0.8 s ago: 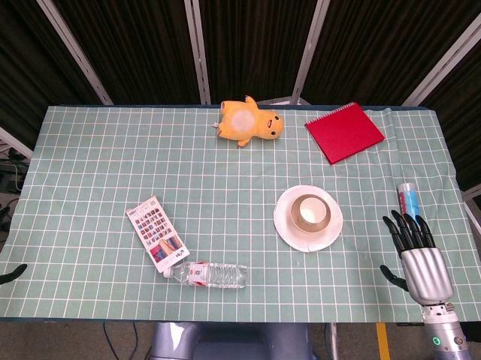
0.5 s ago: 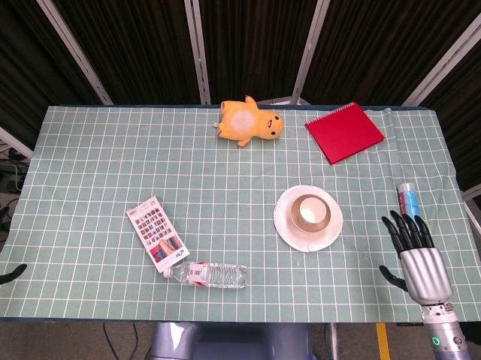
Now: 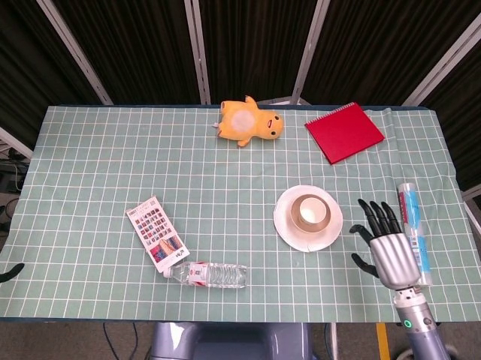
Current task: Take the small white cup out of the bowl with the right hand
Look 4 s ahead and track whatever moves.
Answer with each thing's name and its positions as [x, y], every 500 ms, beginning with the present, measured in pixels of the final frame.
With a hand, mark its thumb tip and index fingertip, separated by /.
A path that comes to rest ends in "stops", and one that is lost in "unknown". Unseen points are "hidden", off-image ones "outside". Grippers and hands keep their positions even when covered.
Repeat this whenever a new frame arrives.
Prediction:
small white cup: [312, 211] [312, 211] [312, 211] [312, 211] [309, 211] [352, 204] [376, 207] [373, 217] [373, 215]
right robot hand: [352, 254]/[350, 231] [319, 241]/[316, 220] [312, 232]/[310, 216] [314, 225]/[313, 219] [313, 223]/[312, 219] [358, 215]/[357, 211] [383, 216]/[382, 211] [376, 229]/[379, 209] [371, 236]/[378, 193]

